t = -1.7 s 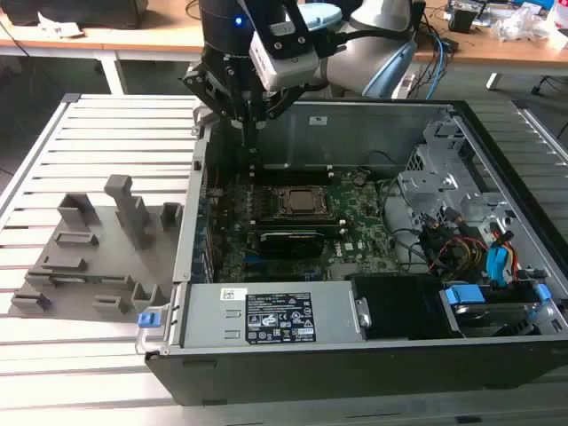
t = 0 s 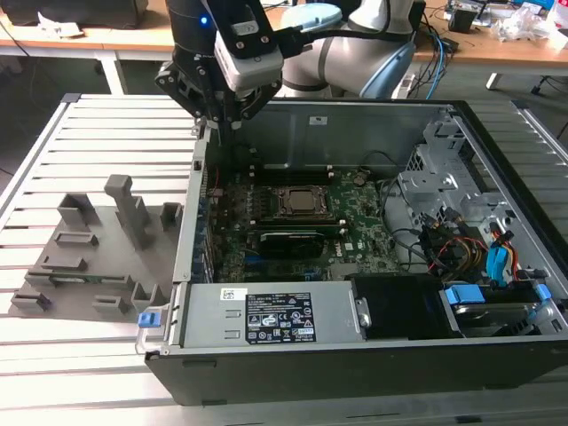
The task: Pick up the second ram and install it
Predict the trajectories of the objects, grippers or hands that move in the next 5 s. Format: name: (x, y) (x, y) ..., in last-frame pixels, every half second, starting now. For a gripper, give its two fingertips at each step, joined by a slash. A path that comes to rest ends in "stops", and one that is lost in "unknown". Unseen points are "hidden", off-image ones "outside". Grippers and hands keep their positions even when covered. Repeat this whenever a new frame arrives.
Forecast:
black two-finger gripper: (222, 146)/(229, 146) (214, 146)/(221, 146) (205, 146)/(213, 146) (197, 146)/(204, 146) (189, 146)/(196, 146) (182, 146)/(189, 146) (170, 146)/(177, 146) (154, 146)/(161, 146) (146, 146)/(153, 146) (138, 146)/(145, 146) (129, 146)/(136, 146)

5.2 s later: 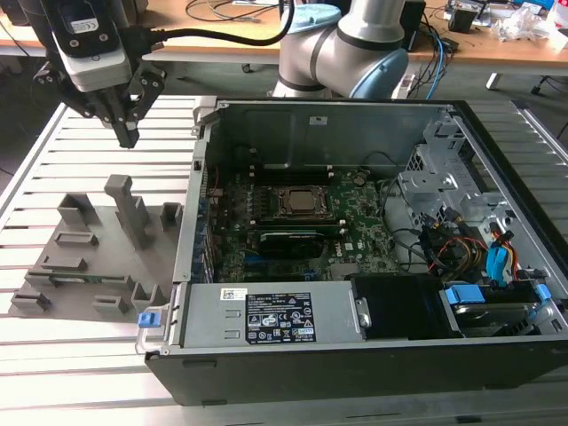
black two-finger gripper: (123, 146)/(130, 146) (116, 147)/(123, 147) (105, 147)/(112, 147) (95, 147)/(102, 147) (86, 147)/(93, 147) (75, 149)/(82, 150) (63, 155)/(70, 155) (51, 160)/(58, 161) (39, 165)/(46, 166) (32, 169)/(39, 170) (32, 169)/(39, 170)

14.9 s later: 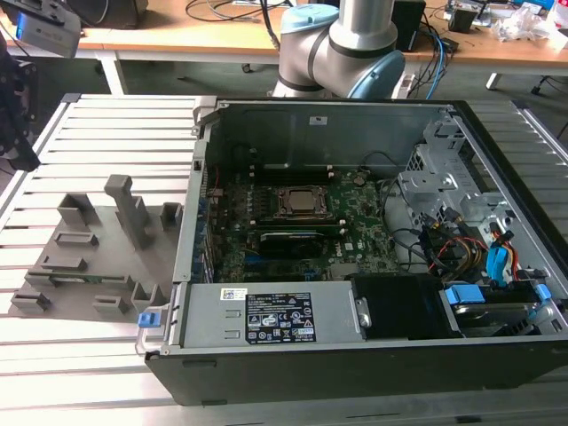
black two-finger gripper: (30, 170)/(36, 165) (30, 170)/(36, 165) (29, 171)/(36, 165) (27, 173)/(36, 163) (26, 175)/(37, 162) (25, 177)/(38, 161) (27, 181)/(40, 165) (30, 185)/(42, 169) (32, 189)/(44, 173) (34, 193)/(47, 177) (36, 196)/(48, 180)

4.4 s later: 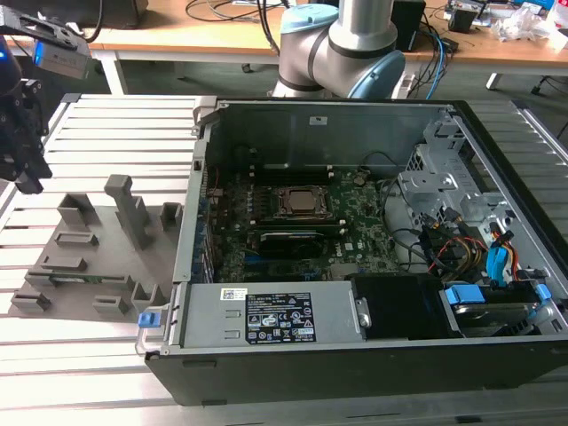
black two-finger gripper: (34, 193)/(46, 177) (36, 195)/(48, 180) (38, 198)/(50, 183) (40, 201)/(52, 186) (42, 204)/(54, 189) (43, 206)/(55, 191) (45, 208)/(56, 193) (46, 211)/(58, 196) (48, 213)/(59, 198) (49, 215)/(61, 200) (51, 217)/(63, 202)

